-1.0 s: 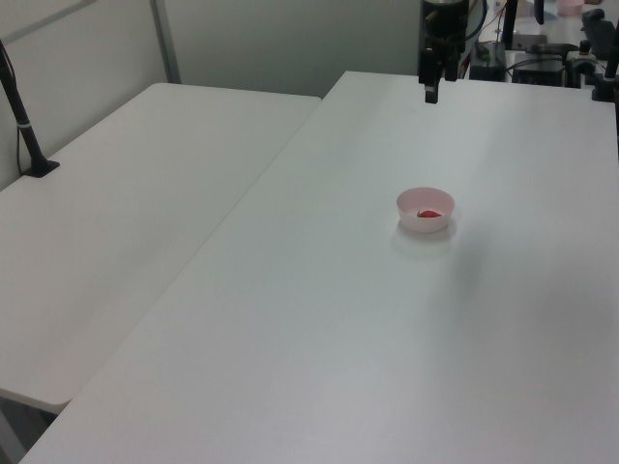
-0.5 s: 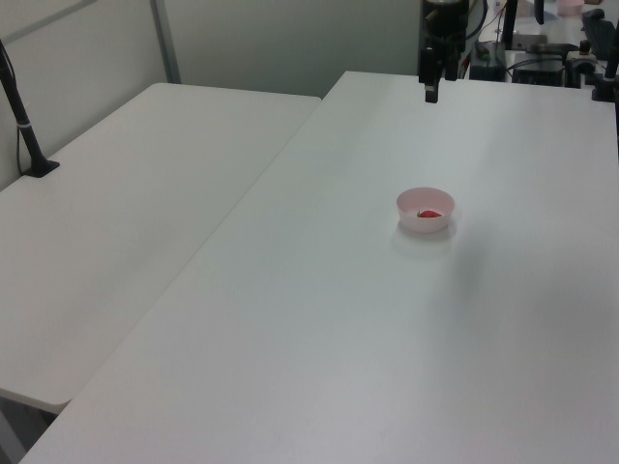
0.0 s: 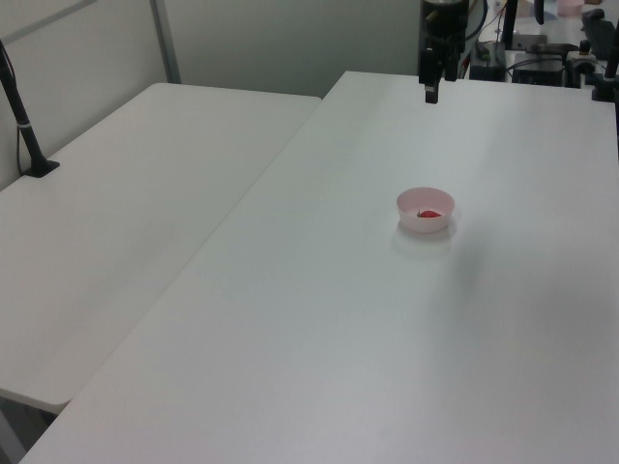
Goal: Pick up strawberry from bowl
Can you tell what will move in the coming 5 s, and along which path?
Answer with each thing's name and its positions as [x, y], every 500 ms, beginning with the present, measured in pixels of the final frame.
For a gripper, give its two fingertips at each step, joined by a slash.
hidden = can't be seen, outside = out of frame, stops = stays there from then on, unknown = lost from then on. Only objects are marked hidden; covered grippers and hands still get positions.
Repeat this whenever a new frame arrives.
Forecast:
red strawberry: [429, 218] [429, 218] [429, 218] [429, 218] [430, 218] [430, 218] [433, 215] [432, 213] [433, 180] [432, 149] [432, 163]
gripper: [449, 82]/[432, 102] [440, 112]/[435, 133] [439, 157]/[440, 176] [434, 184]/[438, 204] [432, 189]/[436, 207] [430, 193]/[434, 210] [426, 206]/[431, 223] [426, 209]/[429, 221] [427, 180]/[430, 191] [428, 144]/[428, 154] [430, 157]/[428, 167]

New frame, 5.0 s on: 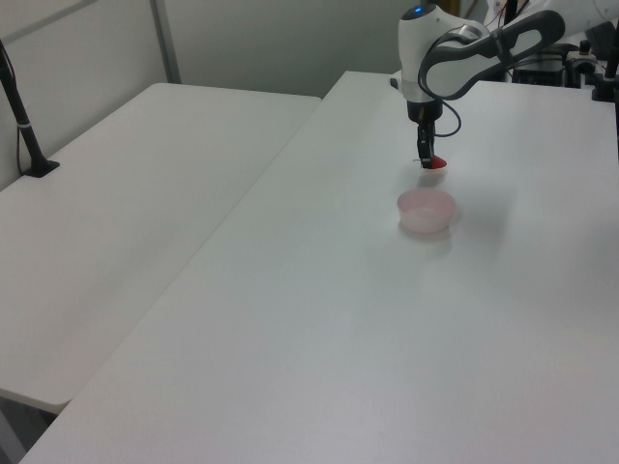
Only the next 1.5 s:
gripper: [430, 157]/[428, 167] [431, 150]/[428, 167] [427, 127]/[423, 148] [436, 87]/[423, 107]

